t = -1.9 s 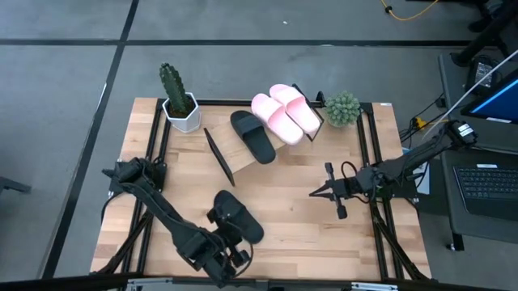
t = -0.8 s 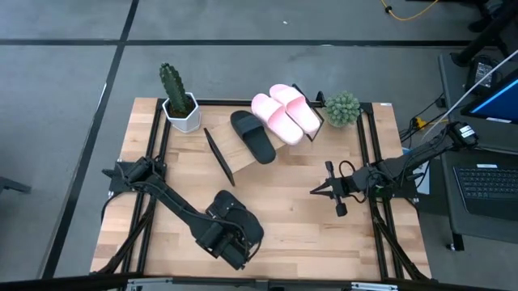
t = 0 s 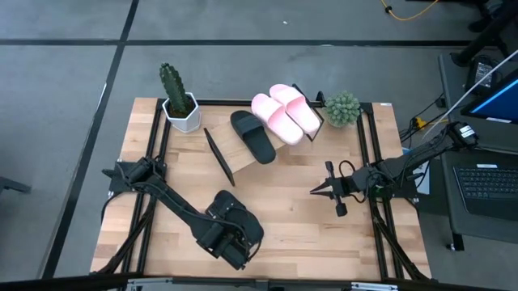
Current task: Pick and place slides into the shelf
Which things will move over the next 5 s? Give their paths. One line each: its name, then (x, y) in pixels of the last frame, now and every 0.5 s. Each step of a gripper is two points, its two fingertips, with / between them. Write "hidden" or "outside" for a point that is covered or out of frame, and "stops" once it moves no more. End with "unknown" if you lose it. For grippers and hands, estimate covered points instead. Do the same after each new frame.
black slide sandal: (239, 217) (239, 217) (239, 217) (239, 217) (239, 217) (238, 216) (238, 216) (238, 216) (241, 221) (251, 229) (261, 217)
robot's left gripper: (238, 219)/(240, 222) (237, 217)/(243, 224) (236, 215)/(242, 221) (232, 212)/(238, 218) (231, 211)/(237, 217) (230, 210)/(236, 216) (230, 211)/(233, 213) (232, 212)/(232, 212) (231, 218)/(231, 219) (240, 223)/(240, 223) (260, 205)/(260, 205)

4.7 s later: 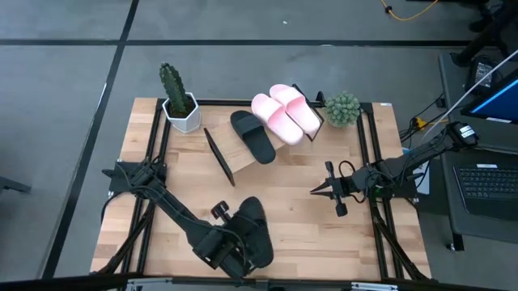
black slide sandal: (255, 232) (264, 208) (271, 187) (268, 178) (263, 173) (254, 184) (249, 189) (248, 168) (245, 149) (237, 141) (231, 138)
robot's left gripper: (248, 220)/(248, 220) (266, 194)/(266, 194) (263, 172)/(263, 172) (263, 160)/(263, 160) (258, 158)/(258, 158) (251, 172)/(251, 172) (245, 176)/(245, 176) (242, 154)/(242, 154) (240, 138)/(240, 138) (228, 131)/(228, 131) (223, 130)/(223, 130)

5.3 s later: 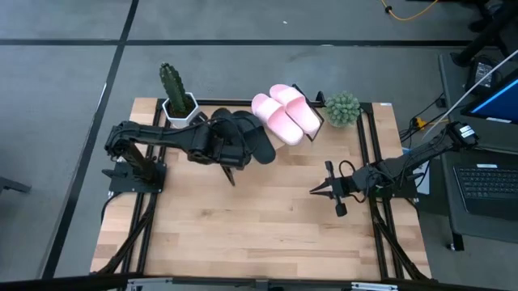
black slide sandal: (230, 138) (231, 138) (232, 138) (232, 138) (231, 139) (230, 140) (225, 141) (219, 143) stops

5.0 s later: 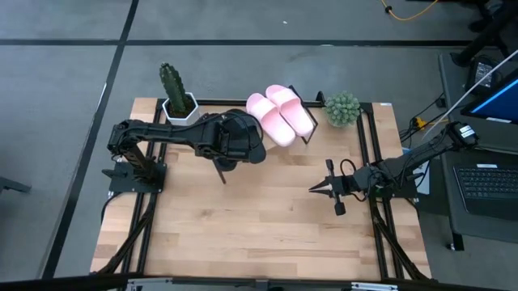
robot's left gripper: (222, 130)/(227, 136) (223, 137)/(228, 144) (229, 132)/(236, 139) (228, 156)/(235, 164) (224, 169)/(230, 177) (225, 172)/(225, 172) (220, 175)/(220, 175) (217, 168)/(217, 168) stops

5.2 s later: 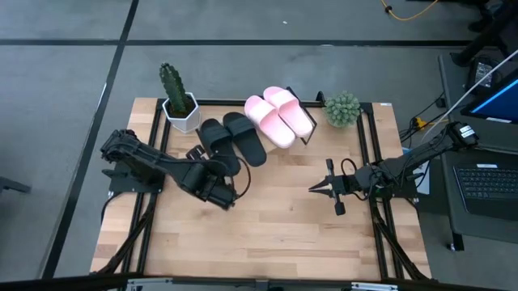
robot's left gripper: (219, 166)/(219, 166) (219, 165)/(219, 165) (218, 176)/(218, 176) (211, 196)/(211, 196) (201, 162)/(201, 162) (204, 154)/(204, 154) (212, 149)/(212, 149) (212, 149)/(212, 149) (210, 147)/(210, 147) (211, 143)/(211, 143) (211, 141)/(211, 141)

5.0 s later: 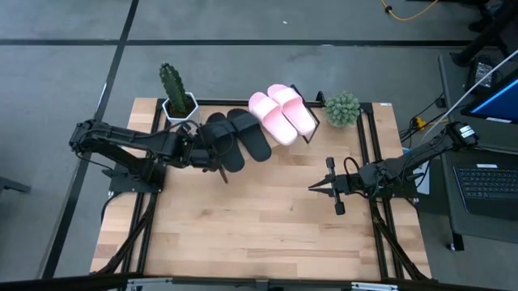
robot's left gripper: (211, 141)/(211, 141) (217, 139)/(217, 139) (215, 138)/(215, 138) (217, 139)/(217, 139) (222, 165)/(222, 165) (230, 193)/(230, 193) (231, 199)/(231, 199) stops
robot's right gripper: (309, 190)/(309, 188) (309, 190)/(309, 188) (309, 190)/(309, 188) (309, 190)/(309, 189) (309, 189)/(309, 188) (301, 183)/(301, 182) (281, 171)/(281, 170) (267, 163)/(266, 160) stops

